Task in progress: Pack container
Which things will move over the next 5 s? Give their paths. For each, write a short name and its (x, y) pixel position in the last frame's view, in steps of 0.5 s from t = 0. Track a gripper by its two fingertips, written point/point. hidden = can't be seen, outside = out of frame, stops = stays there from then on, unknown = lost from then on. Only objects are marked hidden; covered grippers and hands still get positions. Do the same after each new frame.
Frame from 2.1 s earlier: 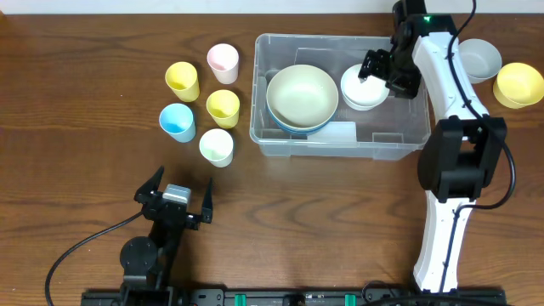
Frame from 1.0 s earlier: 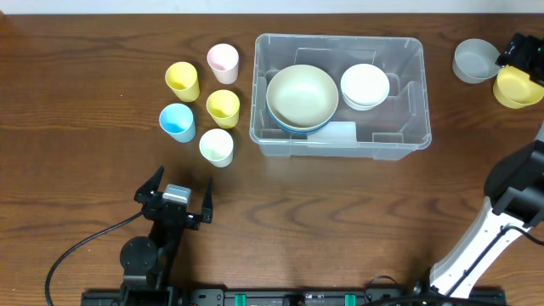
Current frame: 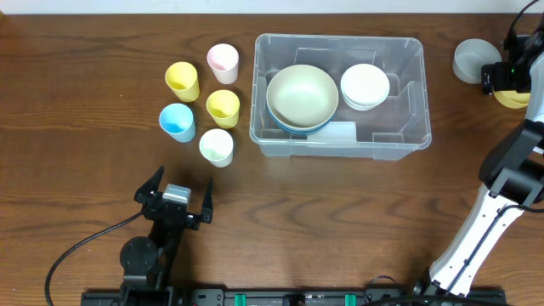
small yellow bowl: (518, 85) (518, 86) (517, 97) (515, 111) (502, 103) (474, 35) (383, 41) (375, 62) (370, 76) (368, 86) (368, 86)
robot's right gripper: (486, 88)/(528, 87) (479, 97)/(518, 94) (483, 101)/(507, 100) (494, 113)/(494, 113) (481, 106)/(481, 106) (443, 4)/(444, 4) (352, 46)/(352, 46) (350, 64)/(351, 64) (346, 76)/(352, 74) (347, 75)/(356, 73) (351, 74)/(351, 74)

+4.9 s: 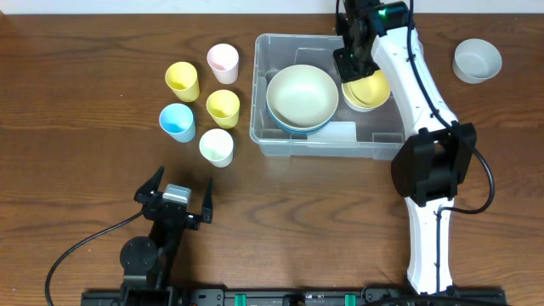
small grey bowl: (477, 60) (477, 60) (477, 60) (477, 60) (477, 60) (477, 60) (477, 60) (477, 60) (477, 61) (475, 66) (476, 74)
robot's right gripper: (352, 74)/(353, 74) (349, 75)/(349, 75) (349, 75)/(349, 75) (348, 81)/(348, 81) (340, 61)/(368, 54) (453, 36)/(498, 50) (505, 61)/(537, 89) (488, 67)/(515, 94) (483, 73)/(508, 99) (484, 82)/(508, 106) (489, 89)/(502, 103)

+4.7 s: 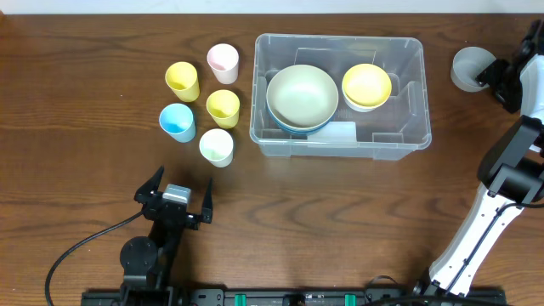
small grey bowl: (474, 69) (477, 78) (485, 68) (501, 31) (437, 42) (374, 54) (371, 74) (367, 83) stops
robot's right gripper: (486, 85)/(506, 105) (488, 97)/(496, 105) (493, 102)/(493, 102) (514, 49)/(514, 49) (425, 37)/(425, 37) (396, 62)/(396, 62) (393, 82)/(393, 82) (389, 79)/(394, 80) (380, 76)/(399, 81) (385, 37)/(427, 50) (456, 45)/(510, 67)

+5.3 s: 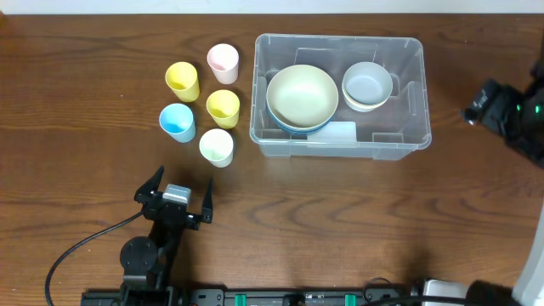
pale mint-white cup: (217, 148) (217, 148) (217, 148) (217, 148) (217, 148) (217, 148) (217, 148) (215, 149) (210, 157) (252, 131) (294, 110)
robot's left gripper: (164, 168)/(209, 179) (164, 168)/(209, 179) (164, 168)/(209, 179) (193, 169)/(233, 192) (197, 142)/(235, 158) (172, 166)/(212, 152) (174, 167)/(211, 150) (185, 168)/(204, 159) (195, 167)/(195, 167) (196, 127)/(197, 127) (288, 112)/(289, 112)
robot's right gripper: (475, 114)/(524, 146) (481, 148)/(517, 184) (476, 151)/(511, 187) stops

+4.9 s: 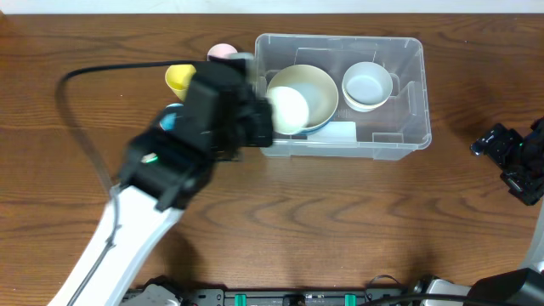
pale mint-white cup: (286, 110) (321, 105) (334, 93) (340, 110) (335, 125) (332, 126) (329, 128) (327, 129) (325, 132) stops
robot's left gripper: (273, 108)/(274, 108) (307, 99)/(308, 99) (318, 88)/(319, 88) (326, 111)/(327, 111) (318, 124)/(319, 124) (306, 121)/(307, 122) (309, 124)/(310, 125) (309, 127)/(310, 127) (307, 130)/(312, 131) (303, 119)/(326, 124) (232, 89)/(279, 90)

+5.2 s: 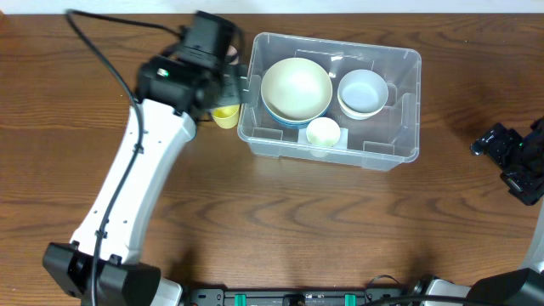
blue cup: (178, 122) (178, 122) (178, 122) (178, 124) (189, 128) (237, 122) (285, 117) (323, 114) (323, 121) (324, 128) (324, 132)
robot's left gripper: (183, 94)/(230, 85) (122, 123)/(161, 101) (142, 135)/(171, 120) (152, 141)/(174, 129) (166, 140)/(166, 139) (164, 101)/(165, 101) (279, 93)/(279, 93) (306, 114)/(307, 114) (304, 121)/(305, 121) (298, 119)/(312, 122) (234, 85)/(272, 84)

